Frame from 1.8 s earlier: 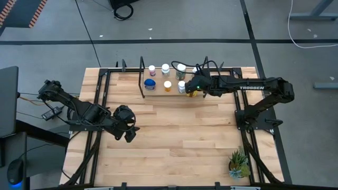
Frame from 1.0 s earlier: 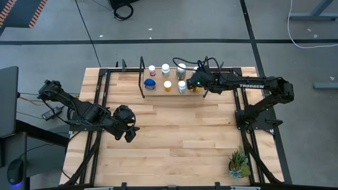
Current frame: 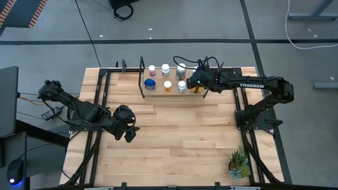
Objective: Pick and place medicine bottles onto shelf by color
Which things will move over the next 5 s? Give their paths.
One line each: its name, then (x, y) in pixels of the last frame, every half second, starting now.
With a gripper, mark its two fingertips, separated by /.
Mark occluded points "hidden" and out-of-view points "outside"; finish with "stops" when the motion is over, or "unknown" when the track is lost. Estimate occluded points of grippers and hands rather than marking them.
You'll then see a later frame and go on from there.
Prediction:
robot's left gripper: (136, 122)/(140, 128) (136, 122)/(140, 128) (136, 122)/(140, 128) (136, 122)/(140, 128) (136, 122)/(140, 128) (137, 120)/(141, 127) (138, 118)/(143, 124) (142, 112)/(143, 114) (146, 109)/(146, 109) (157, 108)/(157, 108) (159, 100)/(159, 100)
robot's right gripper: (192, 78)/(201, 76) (190, 77)/(199, 76) (190, 77)/(199, 76) (188, 79)/(197, 78) (186, 74)/(195, 72) (187, 78)/(196, 77) (184, 82)/(192, 80) (193, 85)/(198, 81) (203, 93)/(203, 93) (213, 94)/(213, 94) (214, 95)/(214, 95)

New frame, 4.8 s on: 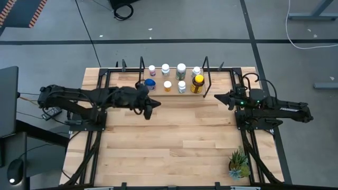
robot's left gripper: (161, 104)/(161, 104) (157, 106)/(157, 106) (139, 98)/(139, 98) (130, 97)/(130, 97) (128, 98)/(128, 98) (131, 103)/(131, 103) stops
robot's right gripper: (214, 95)/(214, 95) (216, 96)/(216, 96) (216, 98)/(216, 98) (219, 98)/(219, 98) (221, 98)/(221, 98) (221, 99)/(221, 99) (221, 102)/(221, 102) (220, 96)/(220, 96) (219, 90)/(219, 90) (213, 100)/(213, 100) (212, 102)/(212, 102)

